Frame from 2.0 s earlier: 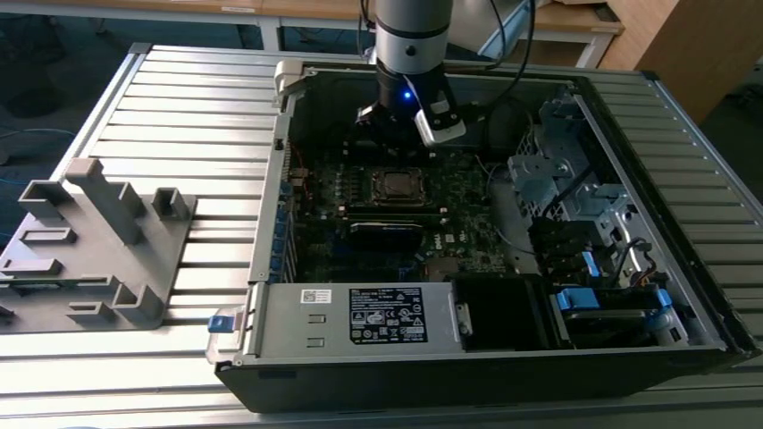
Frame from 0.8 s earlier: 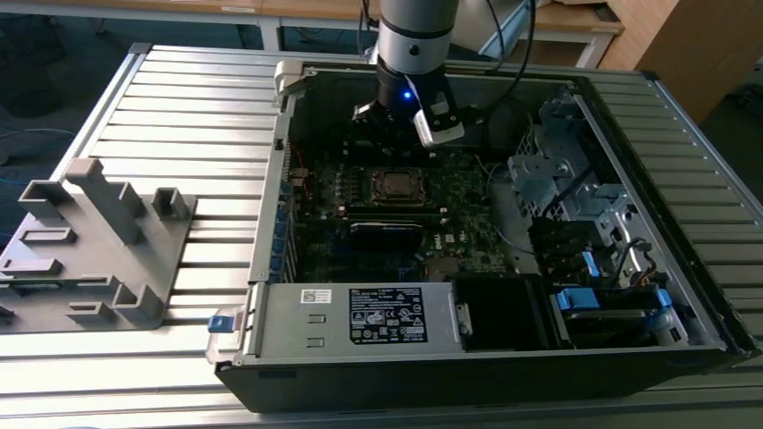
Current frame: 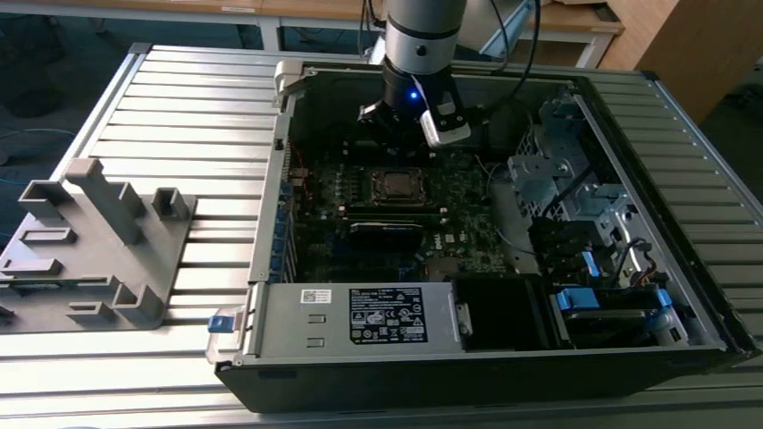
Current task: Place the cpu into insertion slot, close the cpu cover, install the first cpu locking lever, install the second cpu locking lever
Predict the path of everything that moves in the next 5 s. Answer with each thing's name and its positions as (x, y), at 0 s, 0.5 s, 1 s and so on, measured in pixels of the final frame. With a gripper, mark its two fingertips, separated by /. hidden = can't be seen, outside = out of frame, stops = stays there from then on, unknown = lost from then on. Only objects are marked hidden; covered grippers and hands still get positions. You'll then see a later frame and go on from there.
gripper: (402, 165)/(402, 165) (407, 165)/(406, 165) (407, 168)/(407, 168) (408, 172)/(407, 172) (409, 176)/(408, 176) (409, 179)/(409, 179) stops

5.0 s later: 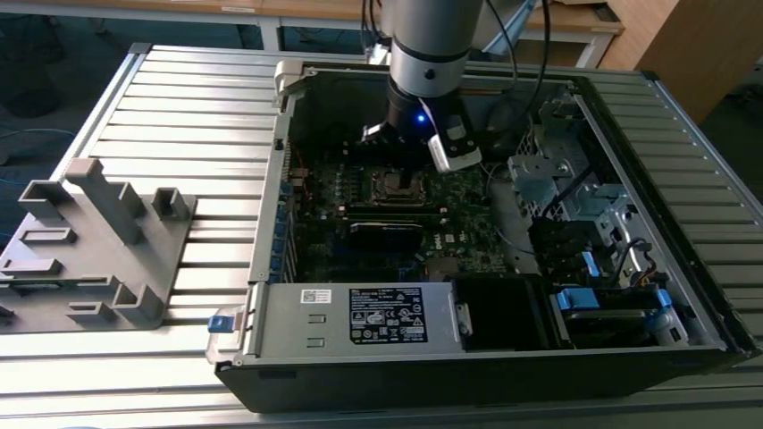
gripper: (409, 184)/(409, 184) (404, 185)/(404, 185) (403, 187)/(403, 187) (399, 188)/(399, 188) (396, 190)/(395, 190) stops

